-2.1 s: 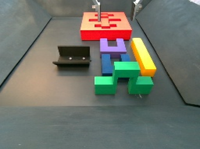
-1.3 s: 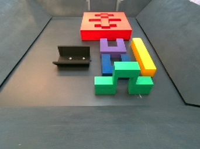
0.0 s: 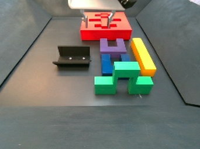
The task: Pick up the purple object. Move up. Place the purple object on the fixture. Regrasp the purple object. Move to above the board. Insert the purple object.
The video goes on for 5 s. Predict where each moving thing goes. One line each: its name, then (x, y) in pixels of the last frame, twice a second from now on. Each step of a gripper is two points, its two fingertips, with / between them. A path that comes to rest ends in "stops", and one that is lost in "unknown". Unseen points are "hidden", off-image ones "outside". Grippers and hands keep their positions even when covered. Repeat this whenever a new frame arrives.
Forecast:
purple U-shaped block: (113, 48) (113, 48) (113, 48) (113, 48) (113, 48) (112, 48) (112, 48) (113, 48) (113, 46) (113, 40) (109, 36)
gripper: (86, 26)/(106, 27) (94, 35)/(113, 35) (88, 35)/(107, 36) (93, 41)/(111, 41) (92, 41)/(110, 42) (92, 42)/(110, 42) (97, 42)/(106, 42) (98, 42)/(106, 42) (98, 41)/(107, 41) (99, 32)/(108, 32) (99, 32)/(108, 32)

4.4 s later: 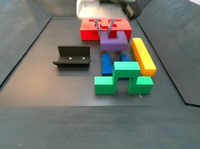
purple U-shaped block: (114, 41) (110, 37) (106, 32) (101, 27) (91, 25) (87, 26) (80, 33) (74, 39) (70, 43) (68, 45) (70, 47)
gripper: (98, 35)/(107, 36) (100, 32)/(108, 33) (93, 24)/(103, 24) (84, 16)/(94, 17) (74, 11)/(85, 13) (70, 14)/(81, 14) (62, 23)/(73, 23) (57, 27)/(68, 28) (53, 32)/(64, 33) (52, 33)/(62, 34) (44, 30)/(68, 31)

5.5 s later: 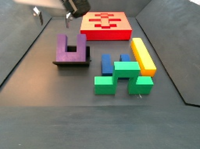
purple U-shaped block: (71, 49) (71, 49) (71, 49) (71, 49) (71, 49) (71, 49) (71, 49) (71, 49) (67, 48) stops
gripper: (41, 23)/(65, 26) (34, 13)/(60, 21) (34, 10)/(59, 16) (35, 10)/(58, 13) (38, 14)/(62, 16) (44, 23)/(68, 22) (48, 28)/(71, 27) (47, 34)/(69, 34) (44, 43)/(67, 42) (50, 42)/(60, 42) (50, 42)/(61, 41)

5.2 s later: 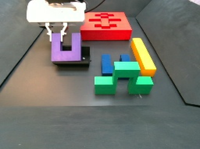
purple U-shaped block: (66, 48) (67, 47) (60, 18) (55, 0) hidden hidden hidden hidden hidden hidden (101, 6)
gripper: (51, 42)/(61, 42) (52, 41)/(62, 41) (41, 7)/(54, 7) outside outside outside outside outside outside outside outside

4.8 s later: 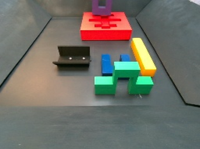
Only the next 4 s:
purple U-shaped block: (102, 6) (100, 6) (105, 7) (105, 7) (106, 7) (106, 7) (105, 7) (105, 9) (105, 11)
gripper: outside outside outside outside outside outside (93, 0)/(100, 0) (94, 3)/(101, 4) (94, 8)/(101, 8)

